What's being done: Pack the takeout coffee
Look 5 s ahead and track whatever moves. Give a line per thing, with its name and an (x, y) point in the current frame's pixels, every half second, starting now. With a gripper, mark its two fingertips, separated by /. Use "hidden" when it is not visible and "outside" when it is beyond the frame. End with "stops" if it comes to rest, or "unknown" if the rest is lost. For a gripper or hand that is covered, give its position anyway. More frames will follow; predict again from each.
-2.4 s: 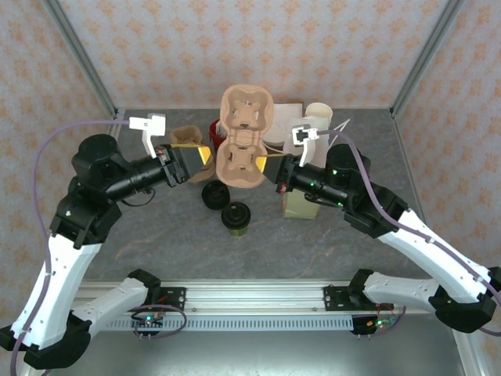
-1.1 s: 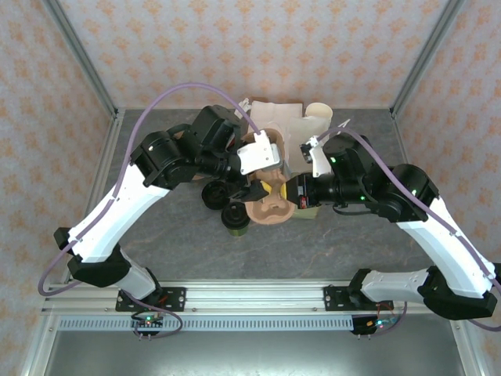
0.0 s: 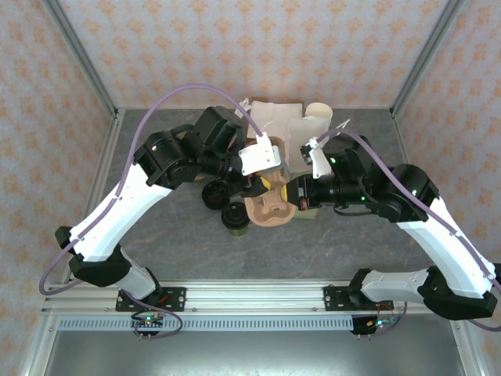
brown pulp cup carrier: (268, 181) (270, 181) (273, 176) (274, 164) (277, 161) (284, 169) (291, 177) (292, 181) (288, 183) (285, 186) (285, 187)
green and white paper bag: (306, 169) (306, 169) (306, 169) (306, 169) (304, 173) (300, 181) (296, 189) (292, 193) (289, 195) stops
robot's left gripper: (266, 171)/(269, 185) (268, 172)/(270, 183) (272, 166)/(275, 177) (269, 153)/(273, 164) (274, 143)/(278, 154) (281, 151)/(285, 160) (286, 164)/(291, 172) (286, 166)/(291, 172) (282, 171)/(287, 177) (279, 174)/(284, 180) (278, 181)/(283, 187)
robot's right gripper: (285, 192)/(285, 192) (285, 187)/(295, 186) (344, 156)/(359, 161) (325, 148)/(341, 154) (324, 151)/(331, 154) (317, 156)/(317, 156) (315, 170)/(315, 170) (313, 176)/(313, 176) (311, 178)/(311, 178) stops

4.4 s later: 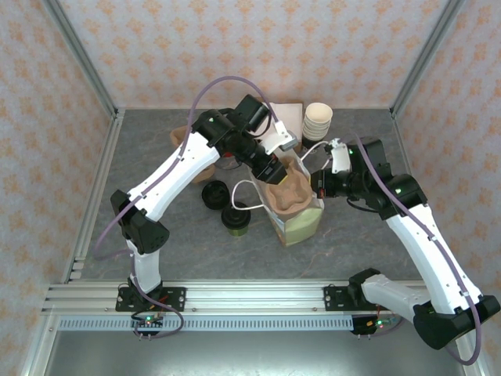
robot's left gripper: (280, 173)/(284, 179) (277, 180)/(281, 185) (280, 178)/(284, 185) (279, 177)/(284, 183) (280, 175)/(285, 181) (280, 174)/(285, 180) (282, 179)/(286, 186) (281, 177)/(285, 185) (282, 180)/(286, 188) (280, 187)/(284, 195) (283, 190)/(286, 198)
robot's right gripper: (310, 180)/(310, 180) (310, 181)/(310, 181) (308, 181)/(310, 181) (316, 191)/(326, 192) (323, 202)/(334, 203) (327, 212)/(339, 211) (319, 185)/(334, 185) (310, 180)/(325, 181) (311, 177)/(314, 177) (317, 175)/(317, 175) (318, 176)/(318, 176)

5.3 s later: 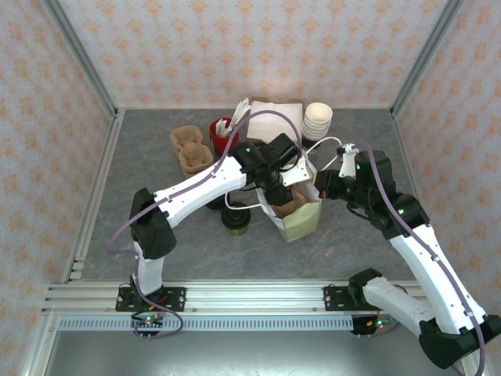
robot's left gripper: (283, 191)/(287, 199) (281, 191)/(285, 199) (283, 194)/(287, 203) (284, 198)/(288, 207) (286, 202)/(290, 211) (287, 207)/(290, 216) (286, 205)/(292, 220) (285, 199)/(293, 222) (290, 187)/(299, 212) (295, 171)/(307, 196) (273, 136)/(294, 158)
robot's right gripper: (316, 176)/(316, 176) (317, 176)/(317, 176) (317, 178)/(317, 178) (317, 180)/(317, 180) (318, 180)/(318, 180) (319, 182)/(319, 182) (319, 182)/(319, 182) (321, 183)/(321, 183) (325, 186)/(325, 186) (327, 187)/(327, 187) (325, 183)/(325, 183)

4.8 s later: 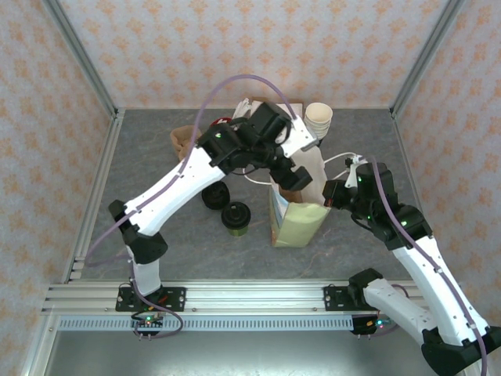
brown pulp cup carrier: (291, 201) (297, 197) (297, 196) (297, 196) (297, 196) (297, 196) (297, 196) (295, 196) (302, 195) (306, 195) (298, 201)
green and white paper bag: (298, 196) (300, 189) (301, 186) (301, 186) (301, 186) (301, 186) (299, 186) (298, 186) (300, 187) (300, 190) (296, 194)
robot's left gripper: (290, 153)/(307, 177) (223, 134)/(252, 149) (192, 169)/(223, 180) (191, 181)/(221, 190) (201, 183)/(229, 195) (196, 182)/(225, 193) (197, 194)/(225, 206) (199, 197)/(226, 209) (197, 198)/(225, 209) (200, 199)/(227, 211) (210, 198)/(237, 211)
robot's right gripper: (326, 185)/(326, 185) (326, 179)/(326, 179) (327, 177)/(327, 177) (324, 180)/(340, 188) (342, 150)/(365, 159) (334, 118)/(354, 128) (320, 142)/(337, 150) (320, 151)/(320, 151) (325, 157)/(325, 157) (325, 158)/(325, 158) (326, 165)/(326, 165)

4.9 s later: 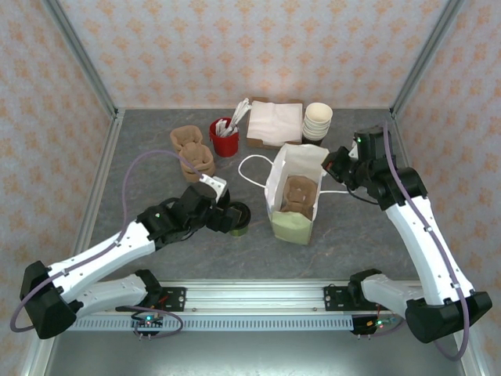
brown pulp cup carrier: (297, 200) (299, 204) (300, 208) (303, 207) (301, 209) (301, 209) (300, 210) (299, 210) (297, 211) (287, 214) (275, 217)
green and white paper bag: (296, 193) (298, 197) (300, 200) (302, 199) (301, 200) (301, 200) (300, 201) (300, 201) (298, 203) (289, 207) (276, 211)
green coffee cup with black lid: (236, 219) (236, 219) (236, 219) (236, 219) (236, 219) (236, 219) (236, 219) (235, 218) (234, 194) (240, 168) (251, 153)
robot's left gripper: (208, 199)/(235, 211) (210, 194)/(239, 204) (214, 200)/(243, 209) (217, 208)/(247, 217) (222, 209)/(248, 218) (224, 209)/(249, 217) (225, 211)/(248, 218) (228, 210)/(247, 216) (221, 191)/(242, 196) (218, 160)/(241, 166) (229, 148)/(253, 157)
robot's right gripper: (325, 163)/(325, 163) (329, 169)/(329, 169) (333, 172)/(333, 172) (335, 173)/(335, 173) (334, 175)/(334, 175) (334, 175)/(334, 175) (333, 175)/(333, 175) (333, 175)/(333, 175) (331, 174)/(331, 174) (318, 178)/(318, 178) (301, 175)/(301, 175)

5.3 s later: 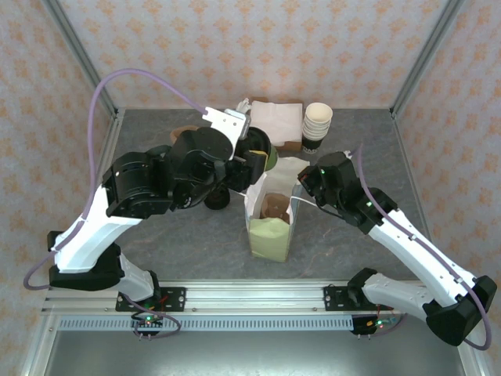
brown pulp cup carrier: (274, 215) (273, 210) (271, 212) (271, 213) (269, 214) (267, 214) (263, 212) (258, 209) (255, 207) stops
green and white paper bag: (274, 208) (272, 204) (270, 207) (270, 208) (268, 209) (266, 210) (263, 206) (259, 200) (255, 196) stops
green coffee cup with black lid: (258, 150) (270, 177) (272, 179) (272, 180) (272, 183) (271, 187) hidden hidden hidden hidden hidden
robot's left gripper: (235, 144)/(259, 153) (256, 169)/(277, 179) (262, 170)/(282, 181) (262, 174)/(281, 185) (255, 178)/(273, 189) (258, 178)/(275, 191) (251, 175)/(269, 188) (249, 176)/(268, 188) (254, 178)/(272, 189) (255, 174)/(273, 184) (255, 173)/(273, 183)
robot's right gripper: (303, 173)/(303, 173) (304, 174)/(304, 174) (310, 175)/(324, 187) (307, 142)/(321, 146) (287, 158)/(299, 155) (278, 162)/(282, 160) (271, 162)/(271, 162) (270, 157)/(270, 157) (270, 155)/(270, 155) stops

